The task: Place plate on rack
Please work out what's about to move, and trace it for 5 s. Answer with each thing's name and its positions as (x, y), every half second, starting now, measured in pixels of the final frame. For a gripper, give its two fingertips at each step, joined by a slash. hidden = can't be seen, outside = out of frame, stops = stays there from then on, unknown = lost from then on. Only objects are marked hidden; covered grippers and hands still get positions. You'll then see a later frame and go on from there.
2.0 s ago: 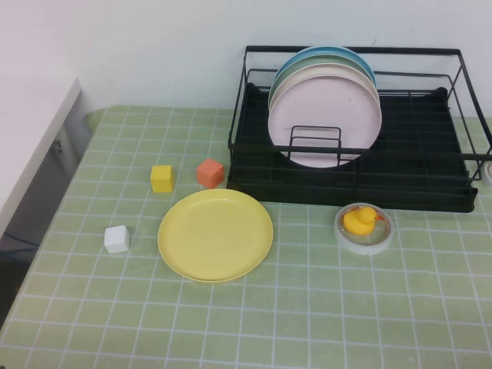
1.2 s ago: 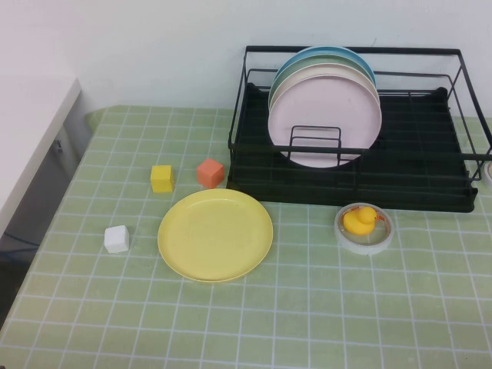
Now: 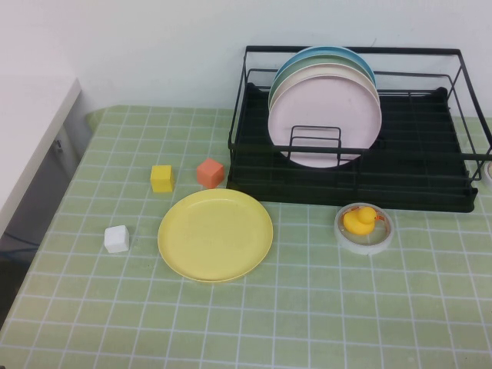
robot's left gripper: outside outside outside outside outside (84, 231)/(84, 231) (133, 187)/(134, 186) (161, 196)/(182, 193) (159, 197)/(161, 197) (105, 114)/(105, 114) (7, 176)/(7, 176)
robot's right gripper: outside outside outside outside outside outside outside outside (428, 269)/(428, 269) (294, 239)/(294, 239) (261, 231)/(276, 238)

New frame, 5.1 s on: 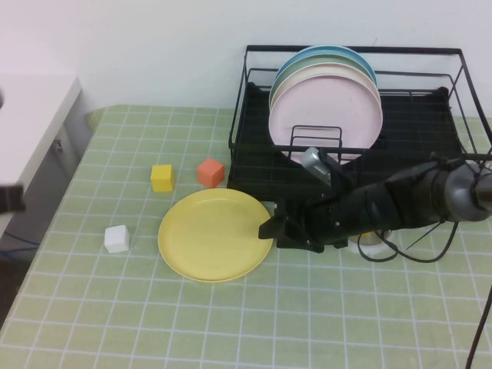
yellow plate: (215, 234) (215, 234) (214, 234) (200, 238) (165, 256) (159, 222) (163, 176) (168, 130) (199, 100) (258, 91) (304, 98)
tape roll: (367, 230) (367, 229) (366, 228) (363, 228) (358, 226) stops
robot's left gripper: (0, 196)/(0, 196) outside outside (31, 225)/(31, 225) (53, 238)/(99, 214) (55, 230)/(103, 209) (107, 209)/(114, 208) (118, 153)/(125, 158) (165, 73)/(170, 81) (235, 57)/(238, 64) (292, 65)/(294, 71)
robot's right gripper: (260, 232)/(276, 240) (261, 236)/(275, 245) (257, 236)/(269, 244) (256, 250)/(257, 251) (230, 208)/(231, 207) (231, 179)/(232, 179) (237, 177)/(237, 176) (257, 146)/(277, 134) (409, 180)/(410, 179) outside outside

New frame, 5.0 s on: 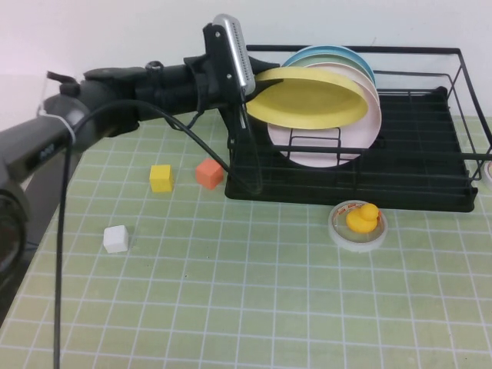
yellow plate: (304, 98) (308, 111) (311, 124) (313, 132) stops
robot's left gripper: (292, 65)/(294, 71) (306, 82)/(310, 98) (309, 52)/(318, 77) (231, 14)/(231, 15) (49, 5)/(49, 5) outside outside outside outside outside outside

